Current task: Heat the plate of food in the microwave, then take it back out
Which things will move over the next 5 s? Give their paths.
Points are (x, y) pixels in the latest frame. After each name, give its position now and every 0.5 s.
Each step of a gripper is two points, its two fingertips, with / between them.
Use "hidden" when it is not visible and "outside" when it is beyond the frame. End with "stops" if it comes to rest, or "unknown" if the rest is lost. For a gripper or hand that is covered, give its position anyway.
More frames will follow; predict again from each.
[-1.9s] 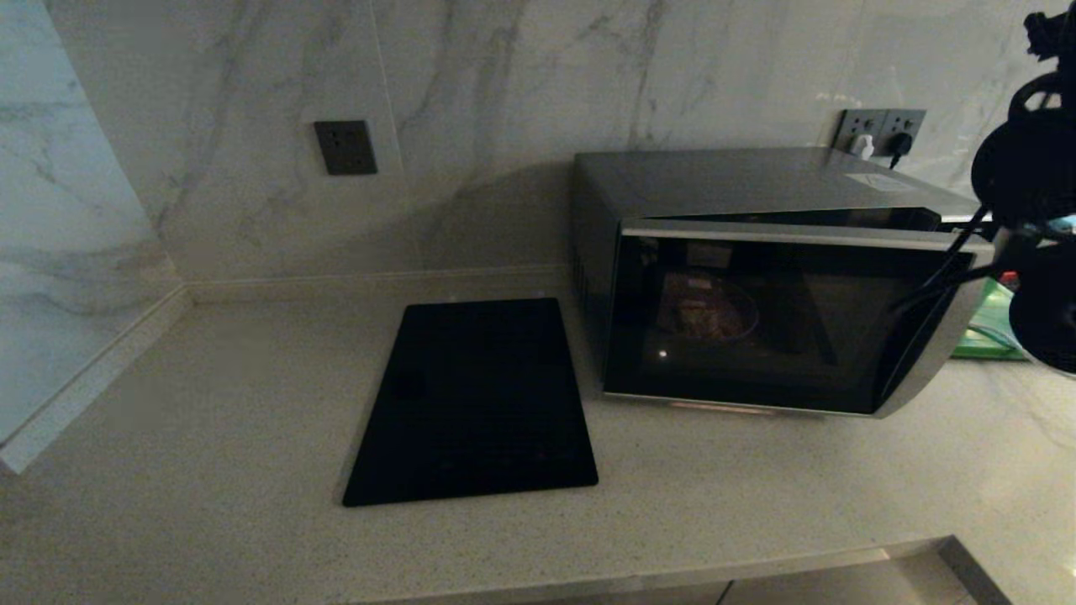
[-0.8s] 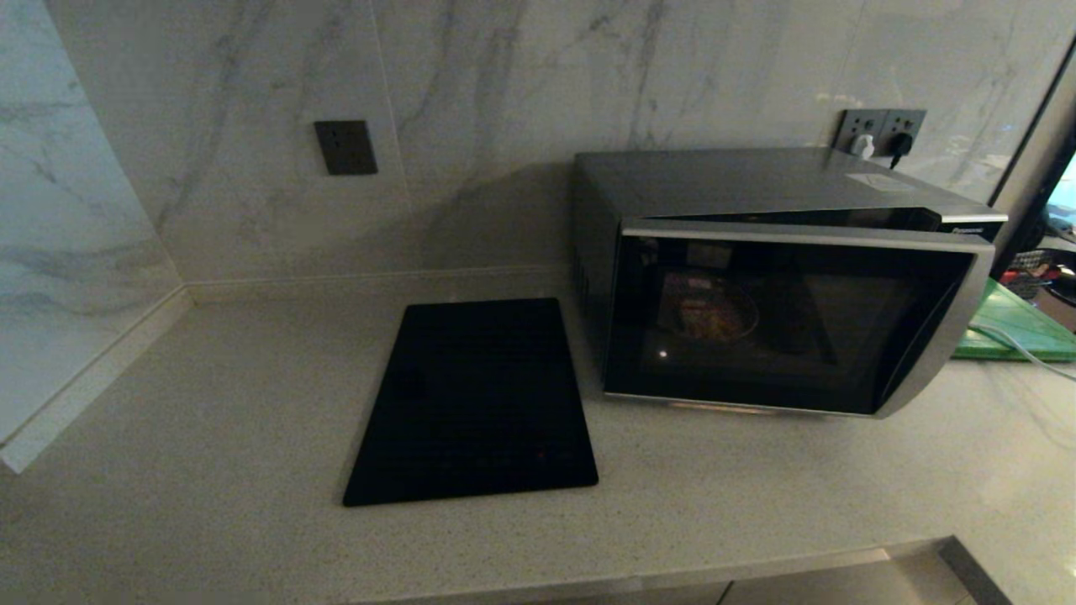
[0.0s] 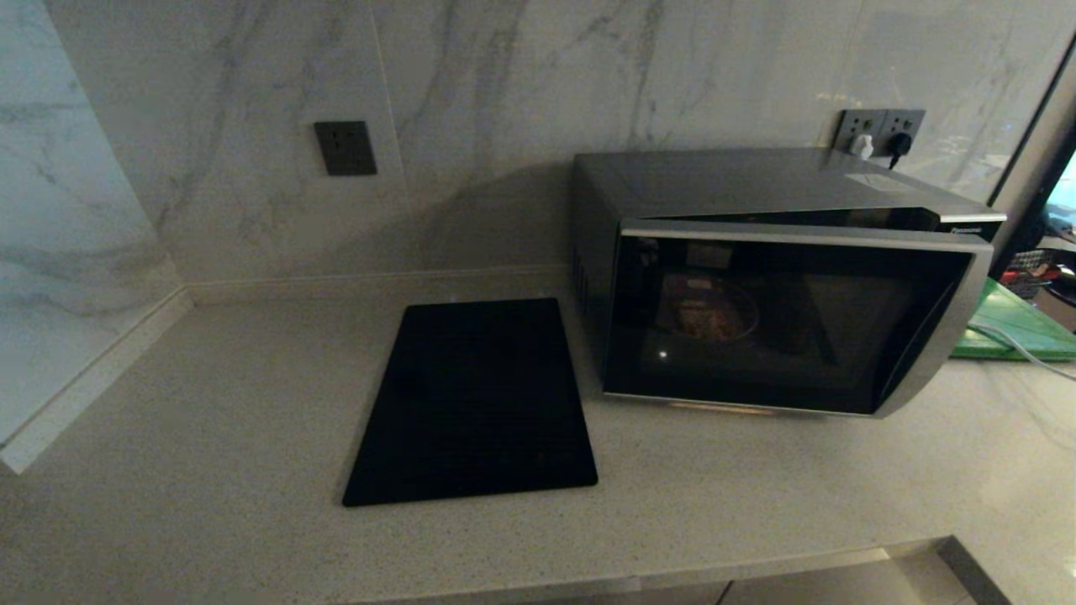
microwave door with dark glass: (787, 319) (787, 319) (787, 319) (787, 319) (787, 319) (787, 319) (787, 319) (787, 319) (789, 322) (796, 330) (807, 348)
robot's right gripper: outside outside outside (1070, 102)/(1074, 101) (964, 159)/(966, 160) (935, 165)/(937, 166) (938, 203)/(940, 204) (931, 222)/(933, 223) (925, 243)/(927, 243) (936, 266)/(938, 267) (918, 296)/(920, 296)

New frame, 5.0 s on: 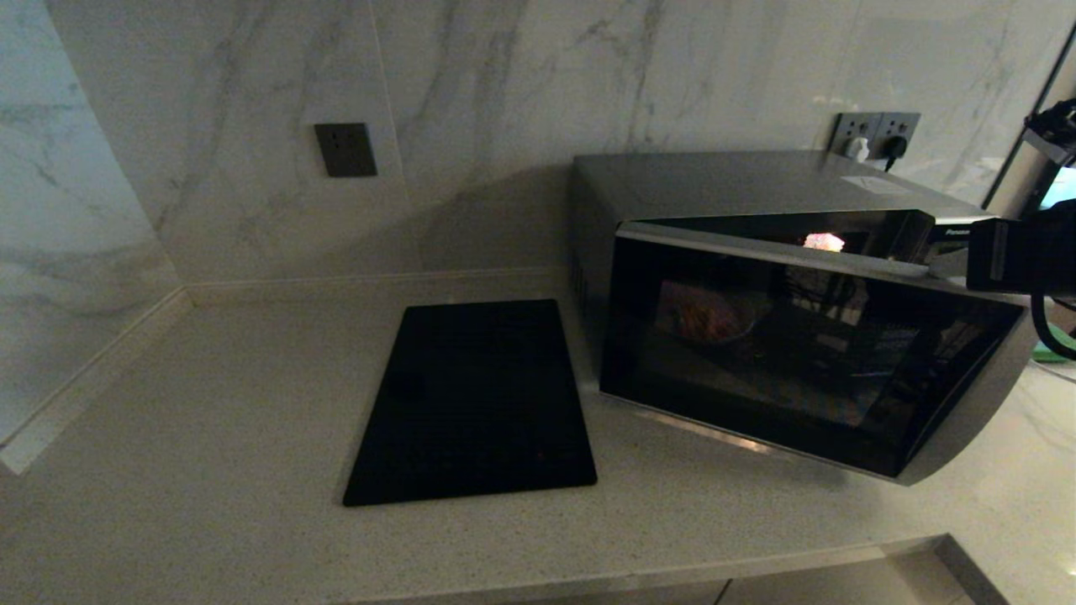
microwave door with dark glass: (807, 348) (821, 373) (826, 409) (826, 431) (824, 435) (824, 435) (819, 442) (800, 449) (752, 454) (689, 454) (714, 456)
robot's right gripper: (918, 296)/(920, 296) (898, 320)/(900, 320) (907, 352)/(909, 352) (927, 336)/(929, 336) (976, 271)/(979, 271) (945, 357)/(948, 357) (936, 376)/(939, 376) (919, 394)/(921, 393) (886, 429)/(888, 428) (846, 441)/(846, 438) (881, 397)/(881, 395)

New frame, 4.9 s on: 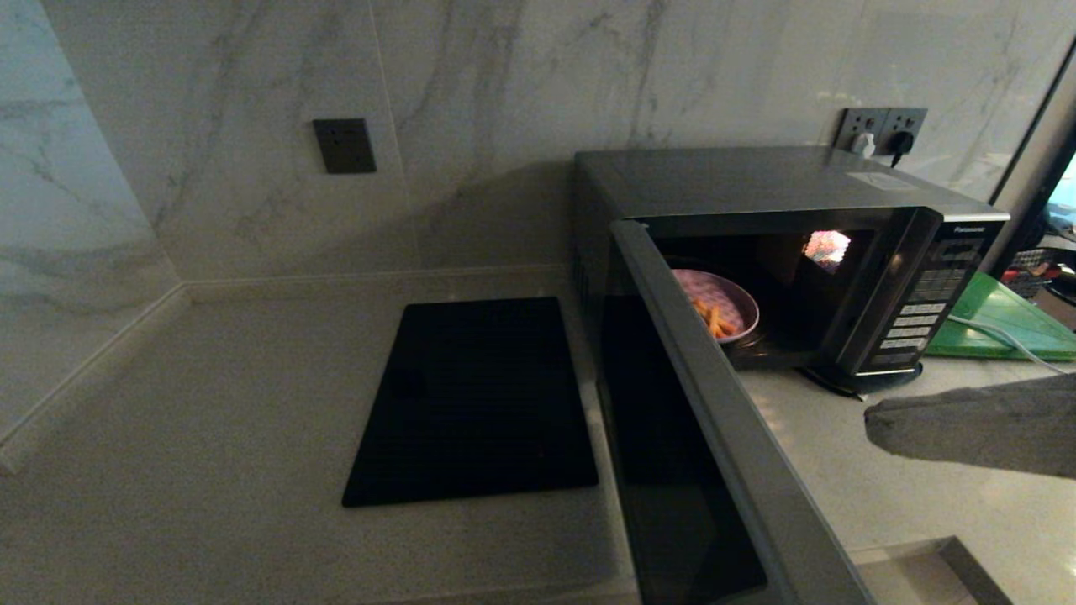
robot's right gripper: (871, 415)/(871, 413) (946, 262)/(947, 262) (1025, 293)/(1028, 293) (1046, 349)/(1049, 350) (958, 361)/(1012, 380) (836, 319)/(899, 359) (807, 309)/(868, 357) (771, 307)/(823, 358) (739, 305)/(784, 358) (738, 318)/(782, 368) (732, 331)/(776, 379)

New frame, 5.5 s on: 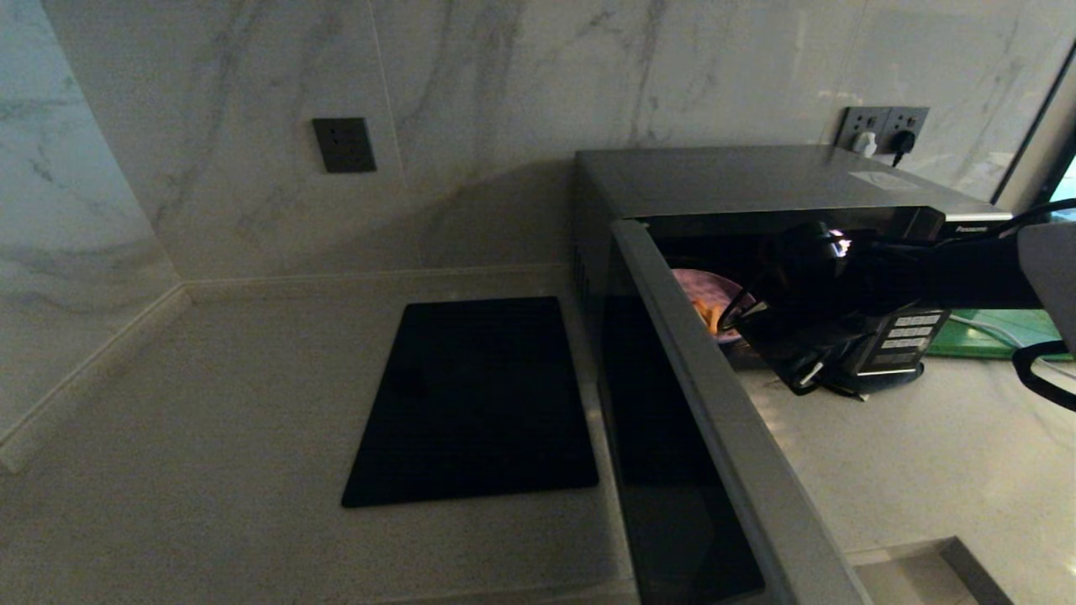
purple plate of fries: (708, 306) (708, 306) (708, 306) (708, 306) (711, 307) (717, 309) (720, 310) (723, 315) (729, 320) stops
robot's right gripper: (729, 334)/(773, 382) (725, 333)/(769, 380) (738, 326)/(781, 372) (737, 333)/(781, 379) (737, 345)/(783, 391) (745, 347)/(783, 386) (764, 361)/(765, 362) (771, 353)/(772, 355) (776, 349)/(777, 350) (779, 344)/(780, 345) (784, 339)/(785, 341)

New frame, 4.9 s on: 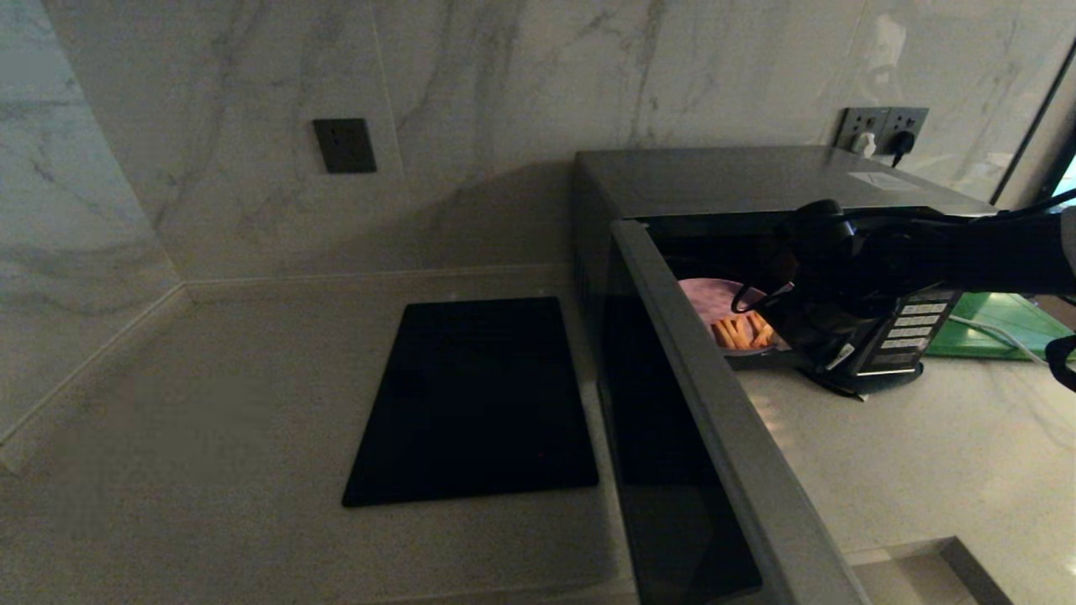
purple plate of fries: (733, 318) (737, 316) (755, 322) (793, 340) (886, 372) (979, 405) (1038, 428) (1074, 446) (1074, 454) stops
robot's right gripper: (783, 340)/(784, 341) (792, 340)/(793, 342) (814, 345)/(816, 347) (871, 369)/(873, 370) (967, 417)/(969, 419) outside outside outside outside outside outside

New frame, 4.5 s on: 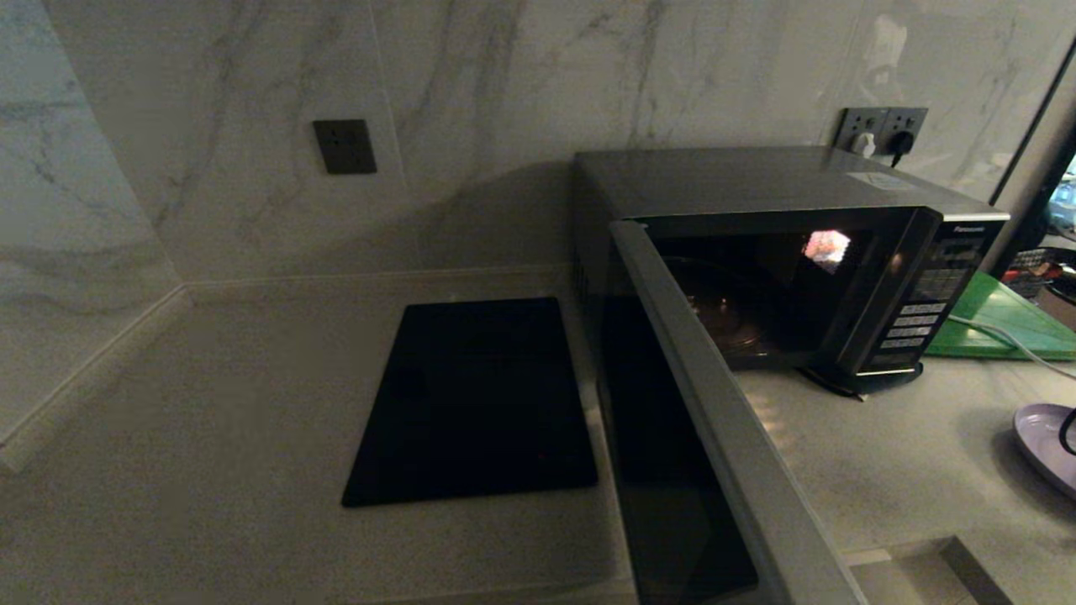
microwave door with dark glass: (710, 455) (710, 455) (710, 455) (710, 455) (710, 455) (710, 455) (710, 455) (710, 455) (710, 455) (710, 455) (746, 459)
robot's right gripper: outside outside outside outside outside (1033, 280)/(1036, 281) (930, 401)/(931, 400) (779, 428)/(780, 426) (687, 458)/(689, 456) (670, 469)/(672, 467) (698, 423)/(700, 423)

